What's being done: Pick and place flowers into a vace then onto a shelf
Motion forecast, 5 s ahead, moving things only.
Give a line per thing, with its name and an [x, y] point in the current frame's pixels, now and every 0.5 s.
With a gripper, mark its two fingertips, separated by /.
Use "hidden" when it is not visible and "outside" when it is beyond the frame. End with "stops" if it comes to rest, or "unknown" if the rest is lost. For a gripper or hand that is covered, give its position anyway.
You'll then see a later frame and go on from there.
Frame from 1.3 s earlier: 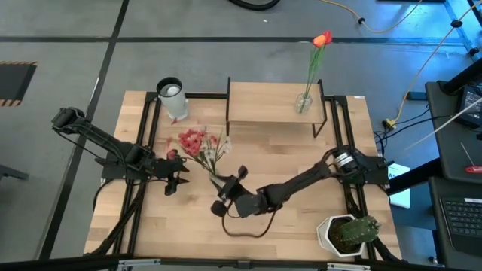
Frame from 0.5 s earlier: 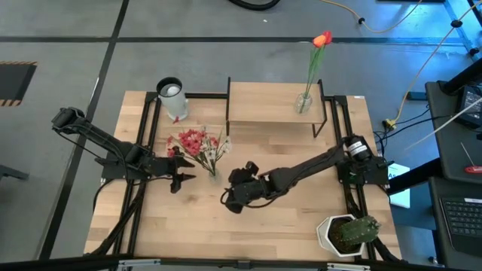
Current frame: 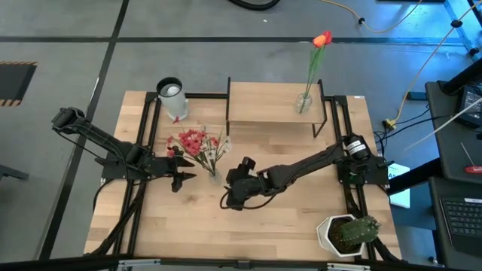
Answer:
pink and white flower bouquet: [201, 148] [201, 148] [202, 148] [202, 148] [202, 148] [205, 141] [220, 110] [236, 79] [247, 60] [251, 59] [255, 59]
small clear glass vase: [215, 178] [215, 178] [215, 178] [215, 178] [216, 178] [218, 172] [229, 142] [240, 113] [248, 96] [249, 99] [251, 101]
robot's right gripper: [225, 187]/[230, 173] [218, 180]/[224, 167] [214, 183]/[219, 169] [211, 182]/[216, 168] [211, 179]/[214, 170] [211, 178]/[213, 170] [239, 114]/[245, 108] [241, 100]/[247, 95] [244, 95]/[250, 91] [246, 97]/[254, 91] [246, 100]/[255, 94]

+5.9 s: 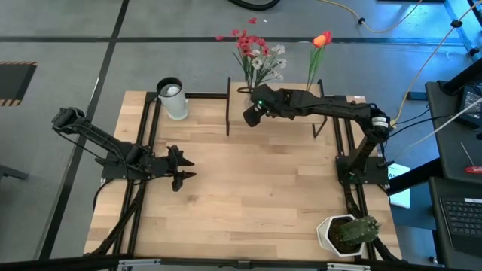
robot's left gripper: [195, 165]/[196, 174] [195, 165]/[197, 174] [202, 158]/[203, 167] [202, 154]/[203, 163] [201, 140]/[202, 149] [196, 136]/[197, 143] [192, 132]/[193, 140] [187, 128]/[188, 135] [187, 127]/[188, 135] [185, 124]/[187, 132] [187, 128]/[190, 136]
robot's right gripper: [250, 110]/[264, 102] [248, 155]/[253, 139] [265, 184]/[262, 165] [293, 191]/[283, 175] [308, 188]/[295, 173] [308, 188]/[296, 172] [317, 186]/[304, 169] [322, 180]/[311, 162] [313, 161]/[308, 144] [308, 144]/[309, 129] [304, 139]/[309, 126]

